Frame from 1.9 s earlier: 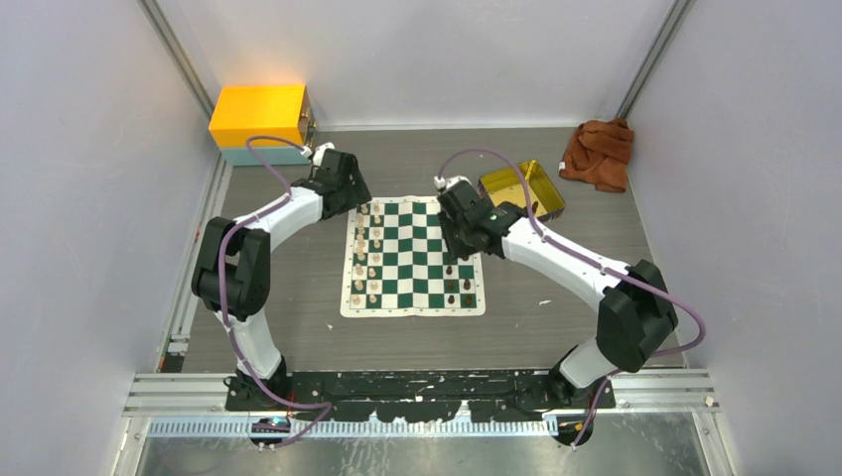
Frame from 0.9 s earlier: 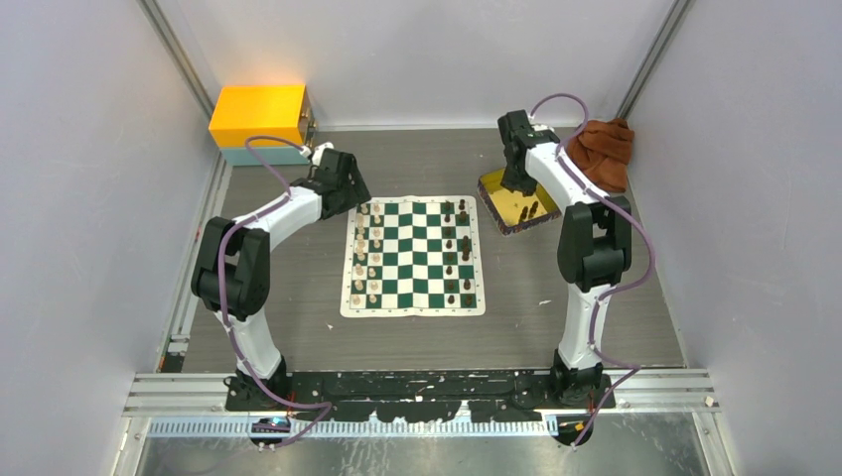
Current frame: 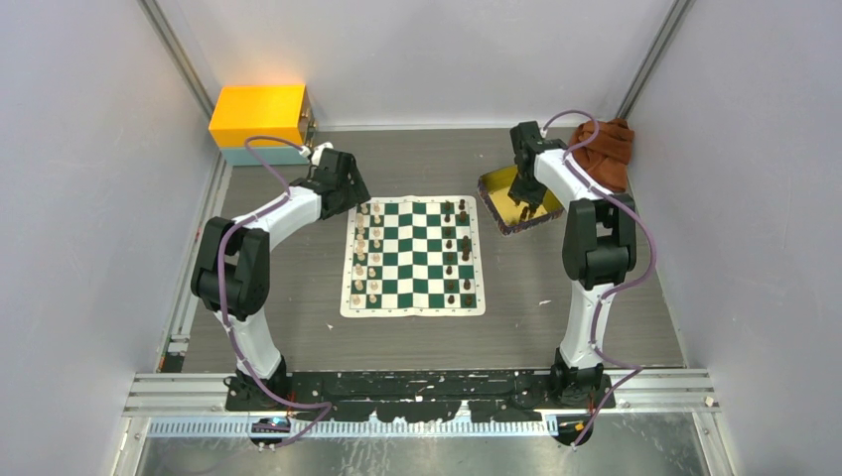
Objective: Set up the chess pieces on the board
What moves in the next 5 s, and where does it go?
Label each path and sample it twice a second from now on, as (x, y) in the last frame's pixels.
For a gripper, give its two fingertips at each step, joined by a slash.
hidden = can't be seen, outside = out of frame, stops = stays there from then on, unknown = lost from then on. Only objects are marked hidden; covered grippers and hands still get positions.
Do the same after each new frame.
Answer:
dark chess piece: (522, 214) (522, 214) (522, 214) (515, 211) (511, 202) (512, 191) hidden (470, 205) (469, 222) (464, 229) (462, 231)
right gripper: (516, 204)/(530, 210) (517, 206)/(529, 211) (518, 207)/(527, 212) (513, 204)/(521, 208) (509, 196)/(517, 200) (510, 187)/(518, 191) (493, 172)/(501, 175) (469, 192)/(478, 193) (463, 218)/(473, 218) (459, 225)/(468, 225) (458, 227)/(467, 227)

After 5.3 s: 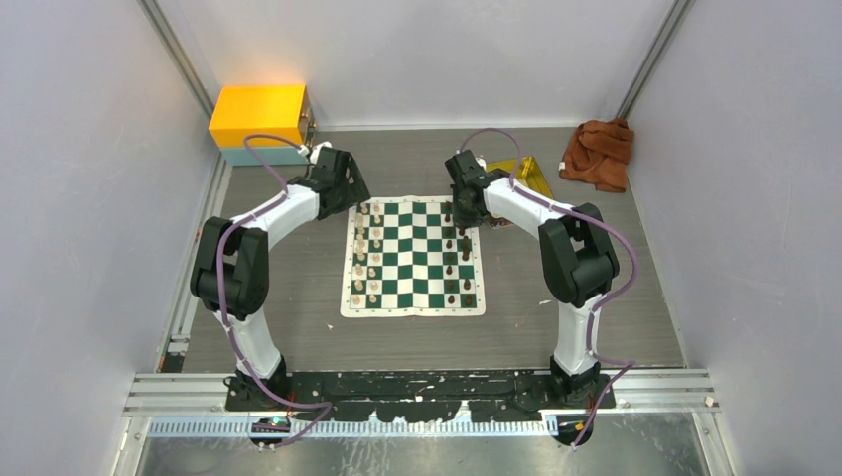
left gripper: (366, 204)/(357, 209) (366, 202)/(355, 208) (366, 201)/(355, 206) (360, 180)/(332, 188) (343, 147)/(287, 162) (330, 146)/(273, 164) stops
right gripper: (458, 227)/(467, 227) (458, 227)/(467, 227) (456, 226)/(470, 226) (459, 214)/(474, 214) (486, 191)/(501, 194) (520, 186)/(534, 193) (517, 192)/(531, 199) (517, 196)/(531, 203) (518, 197)/(529, 202) (519, 197)/(527, 201) (518, 188)/(525, 193)

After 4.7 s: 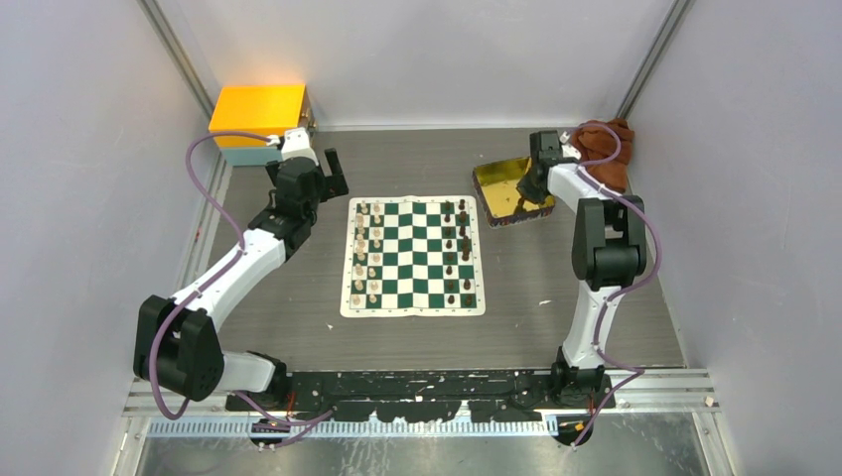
dark chess piece: (520, 202) (519, 190) (518, 181) hidden hidden hidden (466, 271) stops
right gripper: (518, 196)/(526, 200) (518, 183)/(525, 188) (509, 188)/(516, 192) (484, 228)/(491, 230) (472, 254)/(480, 255) (469, 266)/(477, 266) (462, 269)/(472, 269) (461, 272)/(470, 272) (460, 272)/(470, 272) (459, 273)/(471, 273) (456, 266)/(471, 266)

